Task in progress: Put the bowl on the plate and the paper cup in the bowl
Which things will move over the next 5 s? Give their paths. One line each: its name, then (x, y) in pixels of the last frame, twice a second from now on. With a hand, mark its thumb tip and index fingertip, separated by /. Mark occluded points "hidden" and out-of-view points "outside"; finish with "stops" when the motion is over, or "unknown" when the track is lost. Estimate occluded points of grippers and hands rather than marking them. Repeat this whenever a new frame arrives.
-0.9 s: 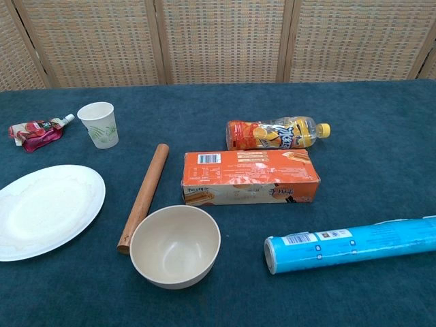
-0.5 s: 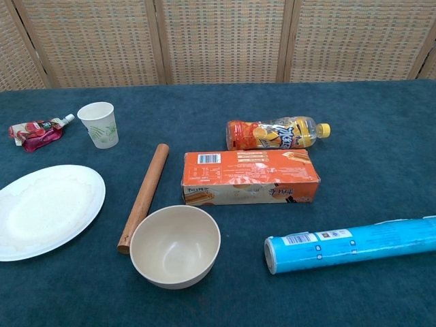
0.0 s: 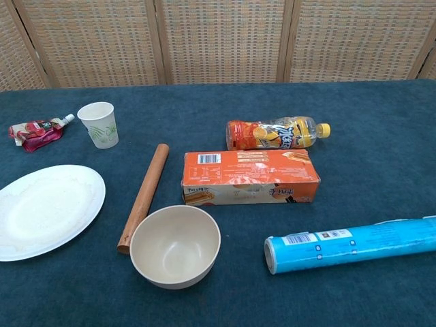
beige bowl: (175, 247) (175, 247) (175, 247) (175, 247) (175, 247) (170, 246) (163, 228) (137, 169) (44, 157) (14, 188) (23, 191)
five-fingered robot hand: outside outside (20, 195)/(50, 145) (63, 236)/(94, 200) (104, 251)/(131, 223) (125, 258)/(135, 245) (133, 248)/(134, 243) (111, 196)/(110, 189) (24, 184)/(22, 176) (0, 213)/(4, 199) (0, 214)/(26, 178)

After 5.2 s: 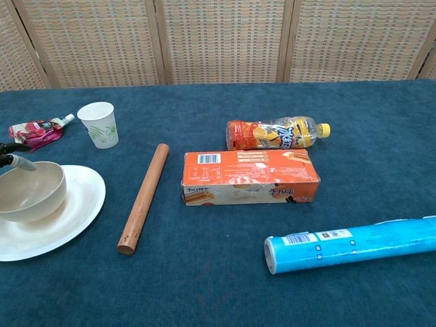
white paper cup with green print: (99, 125) (99, 125) (99, 125) (99, 125) (99, 125) (99, 125) (97, 116) (77, 101) (24, 103) (4, 151) (16, 177)
five-fingered robot hand: (0, 215)/(35, 168) (1, 125)/(18, 85) (14, 107)/(26, 87) (42, 111)/(51, 98) (67, 121)/(74, 110) (85, 125)/(92, 115) (86, 121)/(89, 113) (63, 107)/(63, 101) (7, 107)/(7, 99) (0, 157)/(0, 146) (0, 184)/(0, 174)

